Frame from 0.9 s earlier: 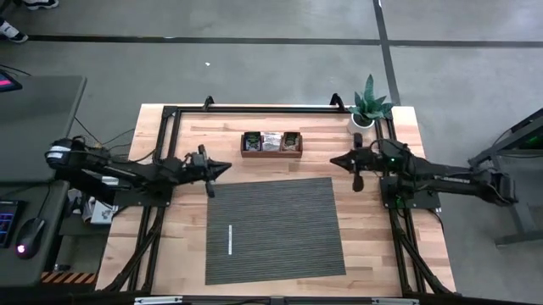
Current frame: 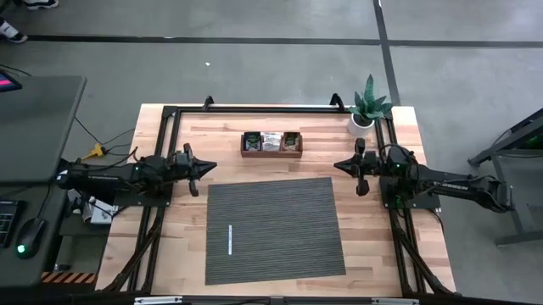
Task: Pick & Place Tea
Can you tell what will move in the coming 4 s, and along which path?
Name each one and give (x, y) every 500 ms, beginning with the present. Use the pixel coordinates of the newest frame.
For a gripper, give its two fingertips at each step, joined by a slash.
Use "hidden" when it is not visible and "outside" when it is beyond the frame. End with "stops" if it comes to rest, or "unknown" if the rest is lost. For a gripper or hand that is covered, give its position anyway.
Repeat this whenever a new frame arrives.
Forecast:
robot's left gripper: (217, 165)/(217, 165) (217, 165)/(217, 165) (217, 166)/(217, 166) (217, 168)/(217, 168) (219, 170)/(219, 170) (219, 183)/(219, 183) stops
robot's right gripper: (333, 165)/(333, 165) (332, 165)/(332, 165) (332, 177)/(332, 176) (337, 177)/(337, 177) (339, 184)/(339, 184) (339, 189)/(339, 189) stops

